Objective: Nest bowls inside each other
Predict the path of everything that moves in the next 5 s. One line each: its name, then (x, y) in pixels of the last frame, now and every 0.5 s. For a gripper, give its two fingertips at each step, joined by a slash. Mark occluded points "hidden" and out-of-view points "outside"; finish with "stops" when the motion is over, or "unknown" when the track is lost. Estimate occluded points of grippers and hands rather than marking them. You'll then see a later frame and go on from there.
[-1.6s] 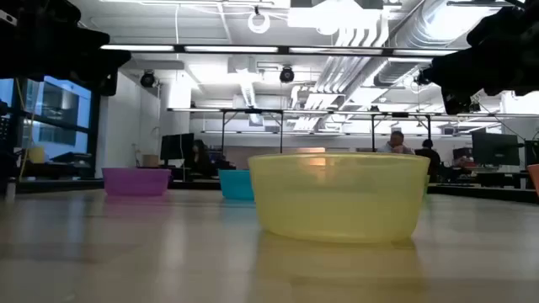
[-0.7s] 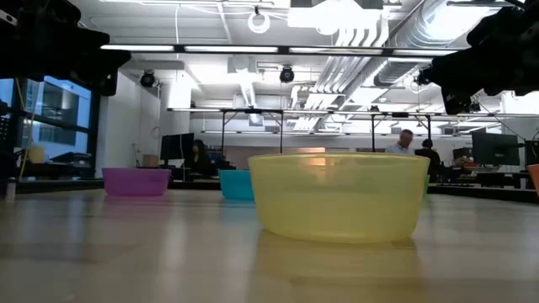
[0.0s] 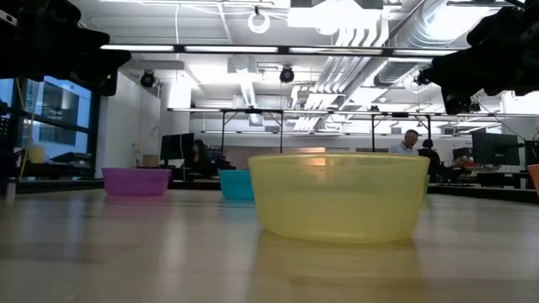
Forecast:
robot's left gripper: (131, 58)/(113, 45) (131, 58)/(113, 45) (131, 58)/(113, 45) (131, 49)/(113, 33) (130, 13)/outside (135, 20)/outside (142, 35)/(133, 12) (145, 75)/(141, 53) stops
robot's right gripper: (431, 67)/(423, 75) (431, 67)/(423, 75) (431, 67)/(423, 75) (431, 62)/(423, 72) (430, 52)/(424, 66) (424, 57)/(420, 71) (415, 74)/(413, 87) (409, 81)/(409, 92) (425, 64)/(424, 74) (415, 6)/(418, 13) (411, 33)/(414, 35)

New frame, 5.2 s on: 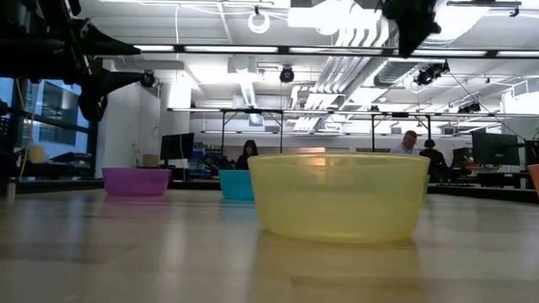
robot's right gripper: (400, 58)/(404, 60) (403, 107)/(409, 109) (402, 127)/(409, 129) (401, 132)/(409, 133) (407, 138)/(415, 138) (417, 143)/(424, 142) (407, 160)/(414, 161) (405, 158)/(412, 158) (413, 169)/(421, 168) (423, 178)/(430, 176) (427, 183)/(429, 182)

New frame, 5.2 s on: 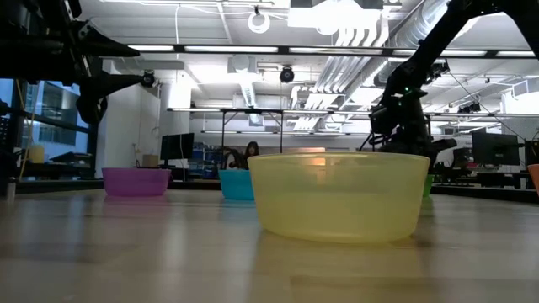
green bowl: (406, 186) (388, 181) (370, 163) (339, 132) (299, 109) (271, 124) (256, 153) (251, 173) (254, 179) stops
robot's left gripper: (145, 79)/(142, 58) (145, 79)/(142, 58) (145, 79)/(142, 58) (145, 79)/(142, 58) (145, 79)/(142, 58) (143, 78)/(138, 55) (143, 78)/(137, 55) (143, 78)/(137, 55) (143, 78)/(137, 55) (146, 93)/(147, 77) (125, 131)/(133, 124)
robot's right gripper: (424, 182)/(425, 182) (403, 181)/(403, 181) (387, 167)/(387, 167) (361, 143)/(361, 143) (321, 110)/(321, 110) (288, 127)/(288, 127) (278, 154)/(278, 154) (279, 170)/(279, 170) (278, 169)/(287, 171) (268, 131)/(281, 137) (281, 64)/(288, 74)

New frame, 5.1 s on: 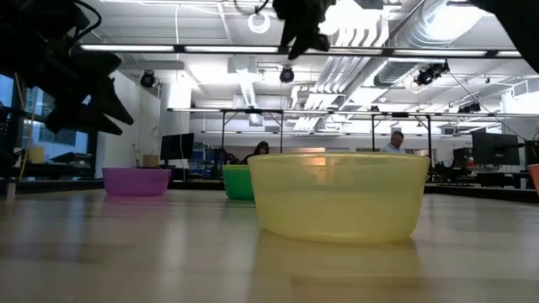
purple bowl: (136, 182) (136, 182) (136, 182) (136, 182) (136, 182) (136, 182) (136, 182) (136, 182) (141, 182) (161, 164) (189, 135)
robot's left gripper: (122, 131)/(132, 123) (119, 139)/(132, 133) (121, 141)/(131, 134) (115, 157)/(124, 149) (116, 161)/(126, 157) (116, 162)/(127, 158) (113, 162)/(124, 160) (119, 169)/(130, 167) (124, 174)/(127, 173) (135, 170)/(135, 170) (159, 152)/(159, 152)
robot's right gripper: (284, 48)/(291, 60) outside outside outside outside outside outside outside outside outside outside

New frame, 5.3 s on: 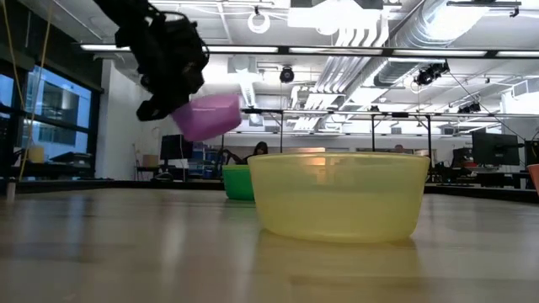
purple bowl: (206, 117) (239, 122) (260, 147) (254, 162) (256, 168) (257, 173) stops
orange bowl: (536, 180) (536, 180) (536, 180) (536, 180) (536, 180) (536, 180) (536, 180) (534, 172) (527, 133) (520, 94) (480, 77)
robot's left gripper: (191, 126)/(191, 126) (222, 128)/(222, 128) (242, 144)/(242, 144) (237, 152)/(237, 152) (240, 161)/(240, 161) (238, 155)/(250, 148) (244, 97)/(252, 81) (246, 48)/(253, 27) (247, 46)/(254, 24) (215, 67)/(220, 48) (204, 98)/(209, 72)
robot's right gripper: outside (472, 35)/(481, 49) (508, 20)/(518, 37) (509, 16)/(519, 34) (499, 9)/(508, 28) outside outside outside outside outside (505, 67)/(505, 67)

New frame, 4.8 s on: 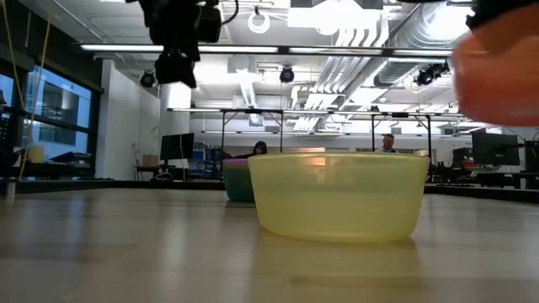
orange bowl: (515, 71) (426, 87) (336, 104) (285, 120) (268, 138) (262, 154) (257, 167) stops
robot's left gripper: (196, 87)/(200, 65) (214, 108)/(222, 78) (214, 108)/(222, 66) (186, 128)/(198, 89) (176, 129)/(187, 91) (176, 130)/(187, 92) (178, 129)/(190, 92) (209, 147)/(227, 115) (258, 164)/(282, 130) (263, 175)/(290, 148) (265, 188)/(294, 162)
robot's right gripper: outside (410, 70)/(410, 70) (348, 105)/(348, 105) (301, 120)/(301, 120) (288, 138)/(288, 138) (287, 156)/(287, 156) (280, 153)/(291, 157) (307, 104)/(319, 110) (342, 22)/(350, 33) outside outside

